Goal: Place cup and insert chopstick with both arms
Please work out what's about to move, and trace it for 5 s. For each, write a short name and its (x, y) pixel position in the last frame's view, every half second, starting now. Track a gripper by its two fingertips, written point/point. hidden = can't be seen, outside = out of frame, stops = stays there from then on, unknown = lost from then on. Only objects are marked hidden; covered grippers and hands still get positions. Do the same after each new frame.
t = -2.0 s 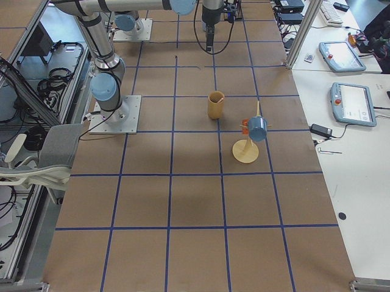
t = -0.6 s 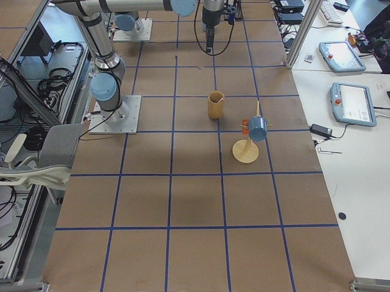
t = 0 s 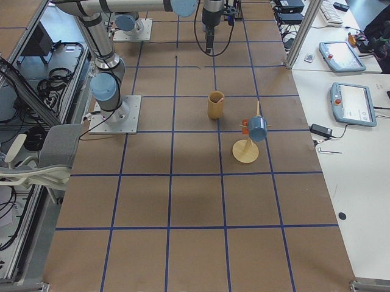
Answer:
light blue cup: hidden hidden hidden hidden (206, 19) (208, 22) (210, 27) (212, 40) (212, 49) (212, 58) (212, 60)
right gripper: (209, 54)/(209, 50) (210, 56)/(210, 52) (215, 69)/(213, 64) (222, 83)/(217, 78) (227, 96)/(218, 88) (227, 100)/(217, 92) (225, 102)/(215, 96) (225, 101)/(216, 96) (223, 99)/(217, 96) (221, 98)/(217, 96) (219, 97)/(216, 95)
left gripper: outside outside outside outside (205, 16)/(205, 13) (207, 19)/(207, 16) (210, 24)/(210, 21) (211, 37)/(211, 33) (211, 46)/(211, 42) (211, 55)/(211, 51) outside

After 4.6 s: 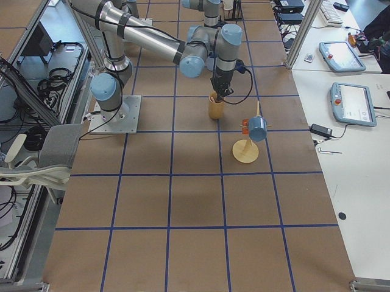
pink chopstick: (216, 103) (216, 102) (216, 101) (217, 101) (217, 101) (217, 102) (217, 97) (216, 80) (216, 63) (214, 52) (210, 49)
right gripper: (221, 98)/(218, 96) (218, 97)/(216, 94) (218, 96)/(213, 93) (221, 99)/(209, 90) (219, 99)/(209, 92) (216, 99)/(211, 95) (214, 93)/(211, 92) (213, 75)/(211, 73) (213, 57)/(210, 55) (211, 45)/(208, 43) (206, 41)/(204, 39)

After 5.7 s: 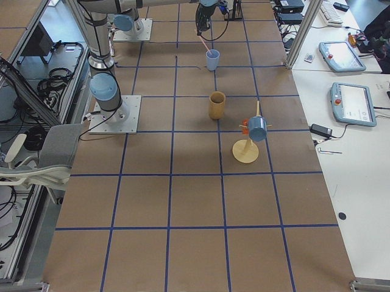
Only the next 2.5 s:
pink chopstick: (205, 44) (205, 46) (207, 47) (213, 49) stops
right gripper: (200, 35)/(198, 33) (201, 37)/(199, 35) (204, 38)/(201, 34) (211, 39)/(205, 31) (214, 44)/(210, 38) (217, 49)/(216, 45)

